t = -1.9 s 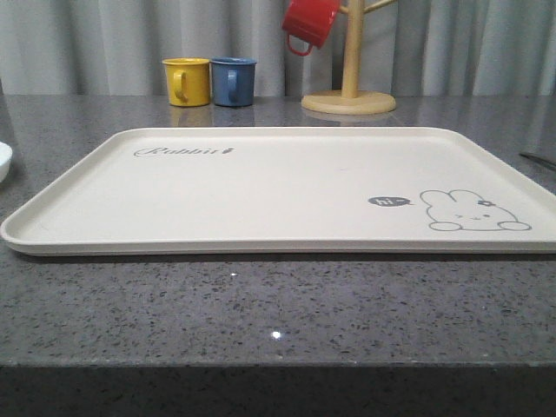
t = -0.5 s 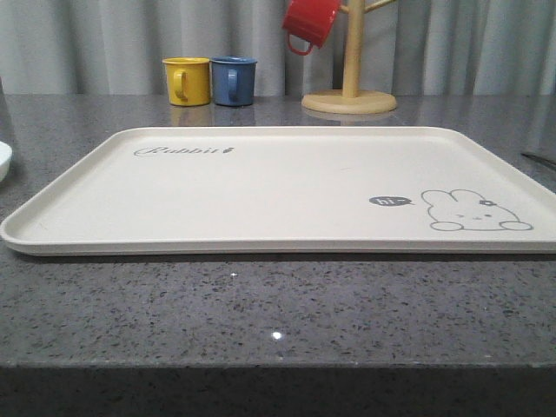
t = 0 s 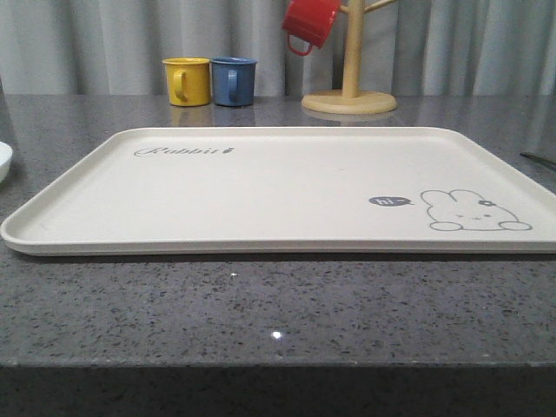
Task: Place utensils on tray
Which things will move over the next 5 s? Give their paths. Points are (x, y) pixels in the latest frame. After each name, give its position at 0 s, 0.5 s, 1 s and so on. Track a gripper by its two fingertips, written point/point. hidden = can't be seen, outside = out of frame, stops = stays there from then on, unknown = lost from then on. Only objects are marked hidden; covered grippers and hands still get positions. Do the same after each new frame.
white plate: (4, 162) (4, 162) (4, 162) (4, 162) (4, 162) (4, 162) (4, 162) (4, 162) (6, 158) (84, 111) (174, 88)
robot's left gripper: outside outside outside outside outside outside outside outside outside outside (115, 81)/(116, 81)

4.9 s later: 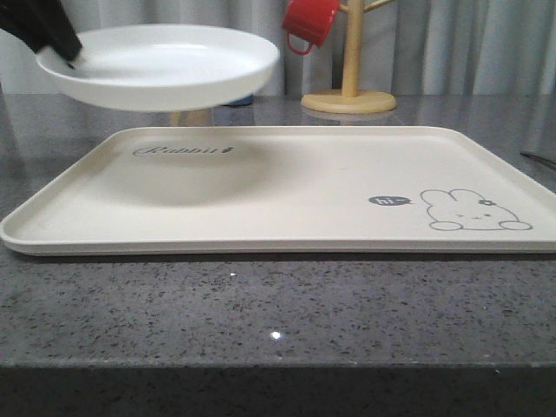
white plate: (158, 68) (233, 161) (221, 174) stops
robot's left gripper: (80, 53)/(81, 53) (150, 133)/(151, 133) (127, 147)/(137, 144) (87, 77)/(116, 74) outside outside outside stops

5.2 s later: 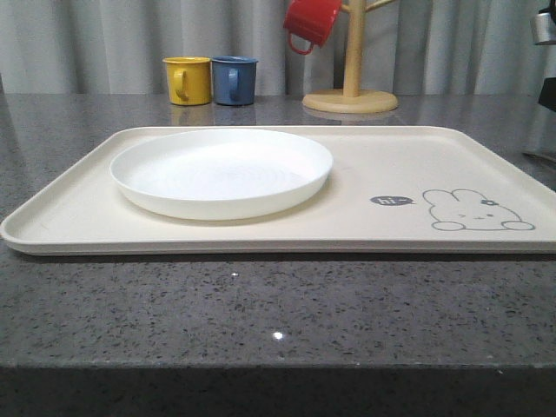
metal fork: (539, 160) (539, 160) (538, 145) (506, 104) (418, 160) (383, 186) stops
robot's right gripper: outside outside outside (529, 87)/(538, 88) (401, 157)/(410, 158) (375, 173)/(384, 174) (409, 133)/(442, 134) outside outside outside outside

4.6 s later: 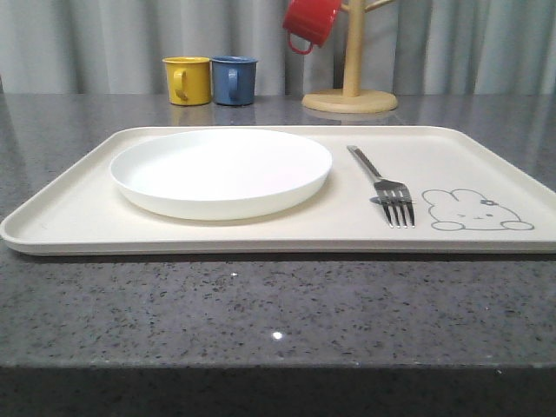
robot's right gripper: outside outside outside outside outside (451, 126)/(469, 128) (423, 174)/(440, 175) (415, 153)/(463, 154) outside outside outside

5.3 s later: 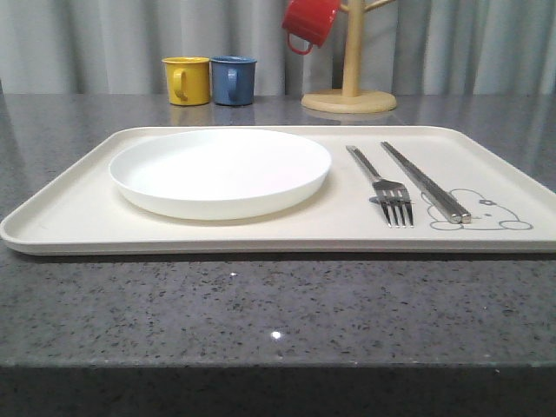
metal spoon: hidden hidden hidden hidden hidden hidden (480, 172) (473, 187) stops
robot's right gripper: outside outside outside outside outside (538, 109)/(548, 109) (470, 172)/(479, 172) (467, 171)/(492, 173) (537, 92)/outside outside outside

